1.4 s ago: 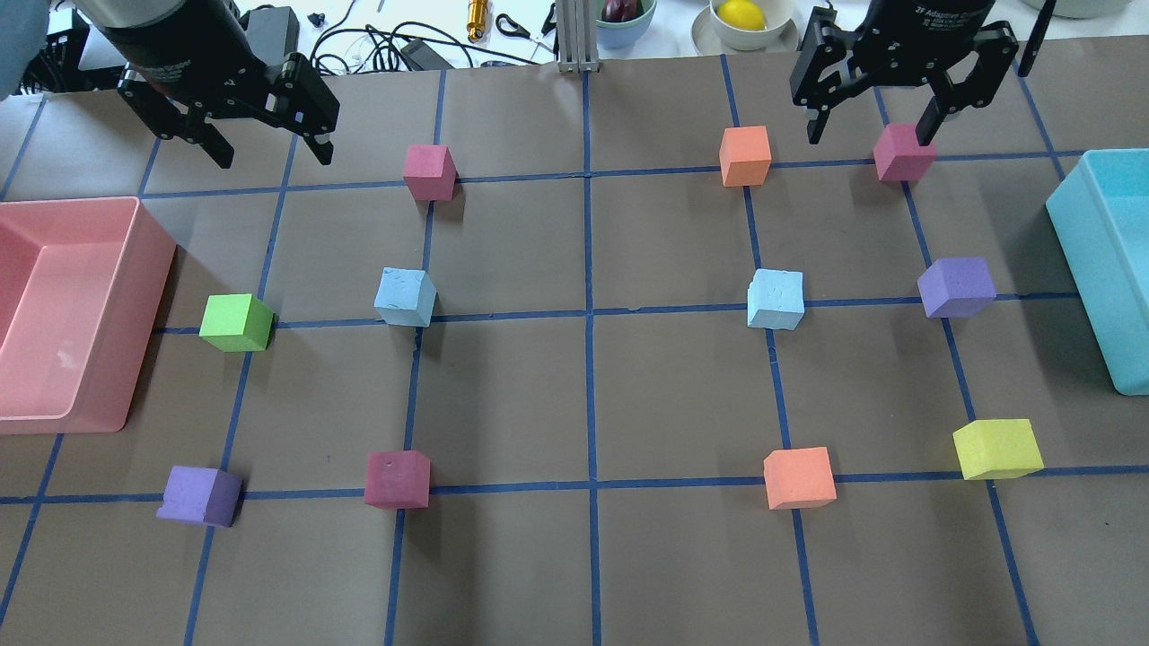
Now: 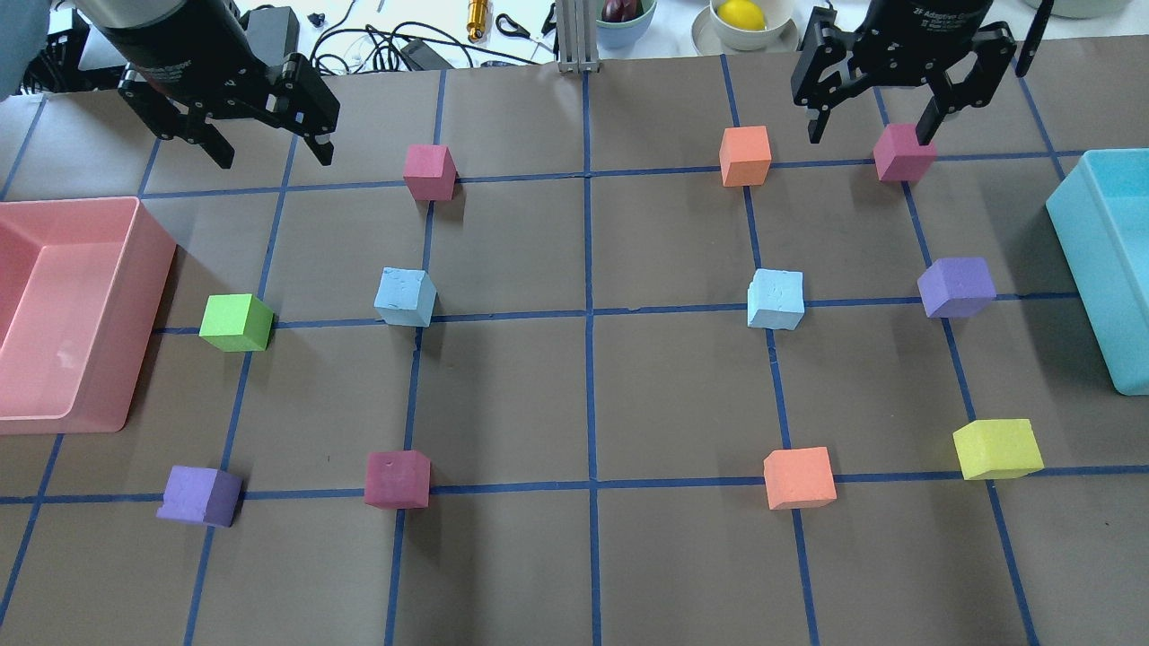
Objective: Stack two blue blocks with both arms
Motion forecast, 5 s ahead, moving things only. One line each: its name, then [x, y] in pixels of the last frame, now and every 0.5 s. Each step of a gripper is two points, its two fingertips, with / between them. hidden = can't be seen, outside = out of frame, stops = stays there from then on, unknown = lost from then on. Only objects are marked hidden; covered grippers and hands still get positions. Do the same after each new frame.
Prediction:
light blue block: [406, 296] [406, 296] [406, 296] [406, 296] [406, 296] [406, 296] [406, 296] [406, 295] [405, 288] [404, 281] [405, 267]
light blue block: [776, 298] [776, 298] [776, 298] [776, 298] [776, 298] [771, 298] [723, 250] [666, 197] [640, 204] [613, 211] [596, 215]
robot's left gripper: [238, 165]/[329, 161] [249, 176]/[339, 173] [303, 207]/[381, 207] [345, 263]/[413, 263] [365, 280]/[428, 280] [374, 288]/[434, 289] [376, 294]/[436, 295] [377, 296]/[436, 297] [386, 289]/[430, 292] [391, 282]/[422, 284] [390, 258]/[421, 257]
robot's right gripper: [812, 148]/[909, 150] [798, 181]/[887, 184] [769, 251]/[844, 254] [758, 291]/[826, 296] [752, 292]/[817, 297] [750, 293]/[796, 298] [742, 240]/[780, 245] [644, 189]/[681, 193] [586, 203]/[620, 207] [581, 214]/[614, 217] [567, 199]/[626, 205]

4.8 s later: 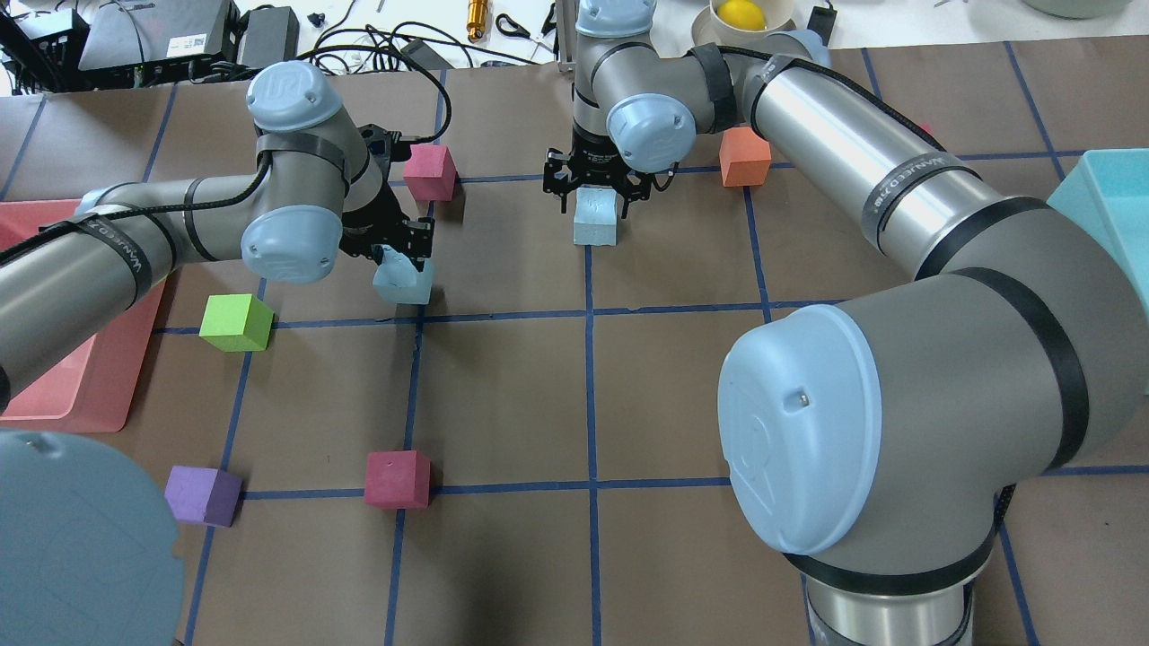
light blue block: [404, 276] [407, 250] [453, 211] [535, 182] [565, 186] [592, 190] stops
robot's left gripper: [390, 270]/[421, 270] [395, 235]/[427, 234] [443, 200]/[476, 197] [519, 174]/[552, 170] [566, 177]/[599, 175] [576, 185]/[608, 183] [573, 184]/[604, 182] [576, 185]/[608, 184] [572, 191]/[617, 188] [561, 163]/[626, 156] [458, 124]/[533, 122]
robot's right gripper: [572, 209]/[620, 213] [590, 163]/[654, 169] [733, 107]/[811, 108] [804, 128]/[892, 125] [803, 172]/[891, 169] [807, 165]/[896, 162] [813, 160]/[909, 159] [814, 172]/[911, 172] stops

